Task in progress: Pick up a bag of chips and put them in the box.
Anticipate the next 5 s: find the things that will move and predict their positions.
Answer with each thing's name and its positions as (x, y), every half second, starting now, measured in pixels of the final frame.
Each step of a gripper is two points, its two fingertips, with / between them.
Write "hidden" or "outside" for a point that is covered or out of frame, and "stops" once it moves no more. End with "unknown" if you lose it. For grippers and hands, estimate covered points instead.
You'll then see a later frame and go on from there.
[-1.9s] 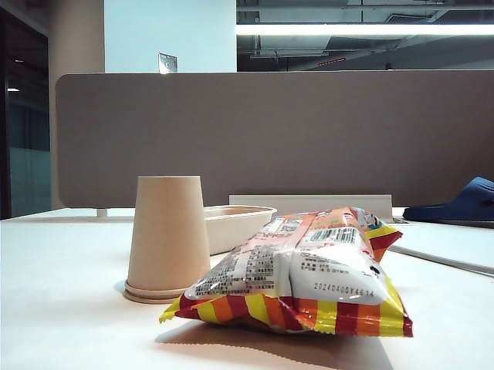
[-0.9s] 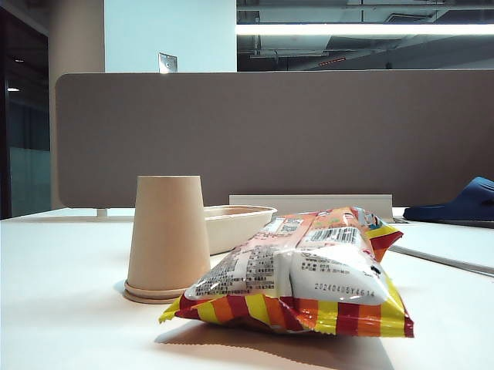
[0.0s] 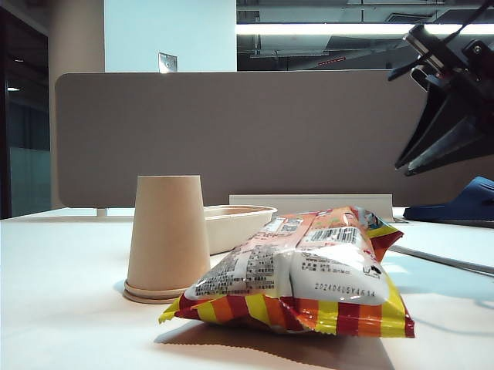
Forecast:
robot's left gripper: outside outside (189, 7)/outside (199, 62)/(225, 23) (200, 60)/(226, 21) (201, 57)/(226, 19) (201, 57)/(226, 20) (201, 59)/(225, 21) (200, 59)/(225, 22) (198, 64)/(222, 27) (197, 65)/(222, 27)
robot's right gripper: (384, 160)/(391, 167) (377, 156)/(384, 163) (361, 159)/(412, 214) (322, 191)/(383, 261) (300, 199)/(352, 271) (291, 213)/(342, 280) (289, 209)/(337, 274) (285, 201)/(330, 263) (260, 213)/(304, 277) (266, 236)/(292, 269) (266, 233)/(286, 259)

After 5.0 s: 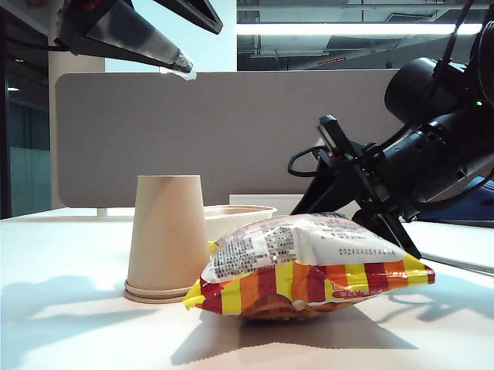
striped bag of chips: (301, 264) (312, 256) (317, 246) (295, 207) (287, 170) (270, 133) (234, 135) (216, 168) (208, 182) (205, 187) (203, 190)
robot's left gripper: (197, 65)/(222, 27) (196, 68)/(221, 30) (195, 68)/(220, 31) (194, 69)/(219, 35) (186, 75)/(212, 47) (184, 76)/(210, 50) (134, 67)/(163, 57) (100, 59)/(129, 53) (93, 69)/(121, 64) stops
robot's right gripper: (266, 233)/(286, 259) (285, 229)/(298, 247) (283, 199)/(294, 217) (272, 151)/(280, 165) (272, 123)/(280, 136) (277, 94)/(285, 107) (255, 94)/(264, 106) (238, 132)/(246, 145) (233, 152)/(239, 166) (232, 159)/(238, 172) (230, 163)/(237, 176)

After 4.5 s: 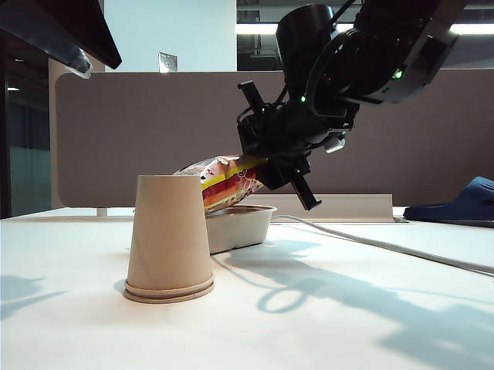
striped bag of chips: (205, 187) (202, 190) (200, 192) (198, 195) (199, 196) (206, 195) stops
beige paper box: (212, 230) (210, 230) (208, 230) (206, 230) (205, 231) (205, 233) (202, 233) stops
robot's left gripper: (93, 69)/(121, 64) (93, 69)/(121, 64) (93, 69)/(121, 64) (93, 69)/(121, 64) (93, 69)/(121, 64) (93, 69)/(121, 64) (93, 68)/(122, 64) (93, 68)/(121, 64) (93, 68)/(122, 64) outside outside
robot's right gripper: (232, 159)/(238, 172) (230, 163)/(236, 177) (226, 175)/(232, 189) (225, 180)/(236, 203) (221, 176)/(239, 207) (216, 168)/(245, 213) (209, 155)/(240, 199) (216, 156)/(251, 196) (230, 142)/(272, 175) (266, 3)/(311, 16) outside

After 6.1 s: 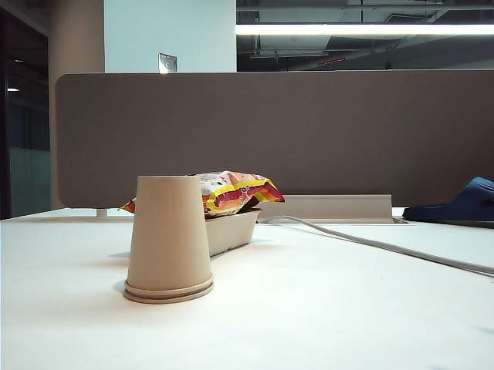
robot's left gripper: outside outside (39, 66)/(45, 43) (53, 92)/(57, 81) (61, 125)/(66, 117) (63, 123)/(64, 121) (60, 172)/(60, 171) (57, 188)/(58, 187) (55, 194)/(56, 193) (43, 154)/(44, 153) outside
robot's right gripper: outside outside outside outside (445, 50)/(446, 50) (442, 107)/(442, 108) (464, 161)/(464, 161) (468, 179)/(469, 180) (468, 179)/(469, 179) (479, 174)/(479, 174) outside

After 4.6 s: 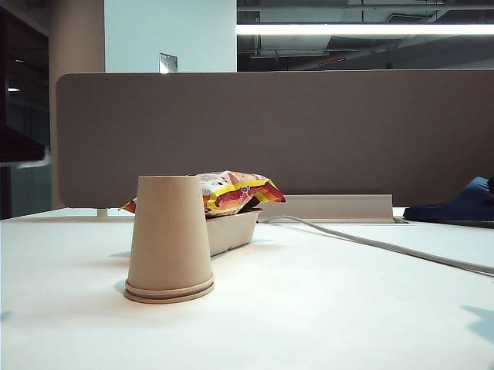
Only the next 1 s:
robot's left gripper: (34, 150)/(35, 149) outside outside
robot's right gripper: (487, 174)/(487, 175) outside outside

